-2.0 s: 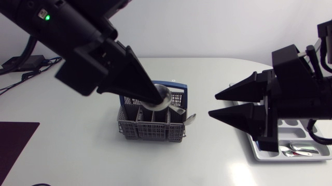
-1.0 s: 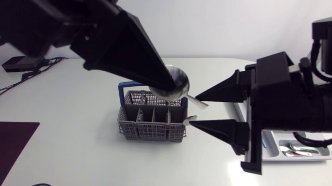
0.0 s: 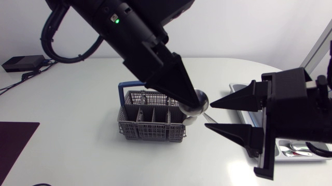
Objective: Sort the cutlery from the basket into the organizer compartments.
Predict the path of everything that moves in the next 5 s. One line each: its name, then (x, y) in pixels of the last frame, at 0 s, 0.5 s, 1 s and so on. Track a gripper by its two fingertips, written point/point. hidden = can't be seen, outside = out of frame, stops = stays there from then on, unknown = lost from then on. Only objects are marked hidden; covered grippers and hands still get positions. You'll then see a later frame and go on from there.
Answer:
metal spoon: (202, 111) (201, 112) (200, 113) (209, 107) (255, 85) (270, 92) (267, 97) (265, 102) (265, 104) stops
robot's left gripper: (196, 113)/(196, 113) (196, 113)/(196, 113) (198, 111)/(198, 111) (188, 50)/(194, 51) (173, 86)/(181, 96) (175, 105)/(181, 119) (173, 110)/(179, 125) (174, 111)/(179, 127) (175, 112)/(181, 128) (176, 114)/(181, 131) (186, 119)/(191, 135)
robot's right gripper: (203, 127)/(209, 106) (201, 118)/(203, 110) (197, 119)/(197, 118) (207, 115)/(207, 115) (252, 89)/(252, 89) (269, 92)/(269, 92) (265, 96)/(265, 96) (260, 102)/(260, 102) (257, 102)/(265, 101) (259, 80)/(275, 77) (245, 85)/(264, 79)

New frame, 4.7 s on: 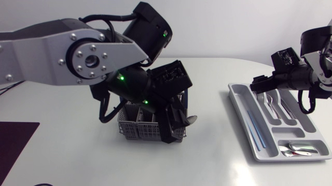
metal spoon: (180, 124) (180, 124) (181, 124) (182, 120) (185, 99) (190, 91) (197, 96) (200, 100) (199, 103) (215, 97) (262, 75)
robot's left gripper: (182, 114)/(187, 131) (187, 120)/(191, 134) (189, 126)/(190, 128) (188, 125)/(188, 125) (189, 92)/(189, 92) (186, 79)/(186, 79) (195, 91)/(195, 91) (198, 93)/(198, 93) (199, 94)/(199, 94) (175, 71)/(183, 75) (145, 69)/(157, 80)
robot's right gripper: (251, 85)/(268, 80) (243, 90)/(262, 82) (239, 98)/(258, 90) (233, 101)/(252, 90) (222, 107)/(238, 92) (207, 122)/(218, 100) (196, 122)/(205, 101) (192, 117)/(197, 104) (191, 113)/(191, 112) (207, 104)/(207, 104) (258, 79)/(258, 79)

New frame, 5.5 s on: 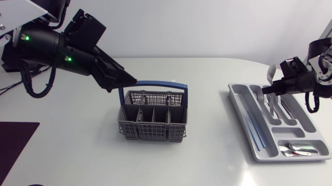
metal spoon: (272, 90) (267, 100) (266, 104) (265, 104) hidden hidden hidden hidden (265, 104) stops
gray cutlery basket with blue handle: (153, 114) (153, 114) (153, 114) (153, 114) (153, 114) (154, 114) (155, 112) (157, 111) stops
robot's left gripper: (124, 74)/(137, 87) (118, 76)/(131, 90) (118, 77)/(130, 91) (104, 82)/(117, 95) (104, 112)/(113, 125) (116, 123)/(117, 126) (124, 123)/(125, 124) (127, 121)/(128, 123) (124, 117)/(125, 118) (114, 107)/(115, 109) (89, 94)/(101, 107)
robot's right gripper: (269, 90)/(269, 90) (265, 101)/(265, 101) (257, 104)/(258, 104) (254, 95)/(266, 93) (209, 102)/(222, 94) (192, 113)/(193, 112) (191, 115)/(191, 115) (192, 113)/(192, 113) (193, 112)/(193, 112) (212, 102)/(212, 102) (234, 96)/(252, 88)

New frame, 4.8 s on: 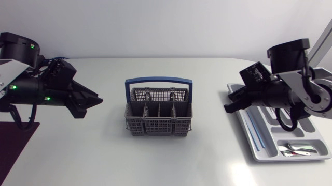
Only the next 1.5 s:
robot's left gripper: (99, 99)/(104, 105) (74, 89)/(92, 103) (50, 81)/(75, 97) (46, 88)/(73, 102)
robot's right gripper: (228, 98)/(234, 94) (245, 98)/(270, 87) (261, 106)/(293, 96) (265, 110)/(298, 104)

